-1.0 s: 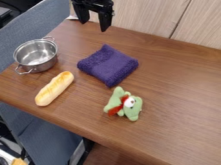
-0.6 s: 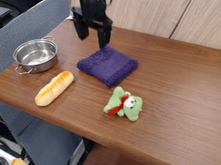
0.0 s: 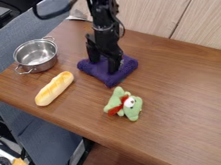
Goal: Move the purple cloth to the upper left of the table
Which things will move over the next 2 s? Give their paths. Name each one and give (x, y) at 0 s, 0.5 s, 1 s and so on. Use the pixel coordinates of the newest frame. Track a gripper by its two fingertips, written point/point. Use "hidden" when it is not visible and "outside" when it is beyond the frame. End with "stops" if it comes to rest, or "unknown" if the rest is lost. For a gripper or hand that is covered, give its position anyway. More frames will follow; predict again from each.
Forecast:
purple cloth: (108, 65) (109, 60) (103, 49) (84, 40) (75, 36)
black robot gripper: (94, 63)/(112, 73) (96, 59)/(113, 69) (91, 49)/(108, 56) (72, 41)/(90, 46) (63, 37)/(82, 41)

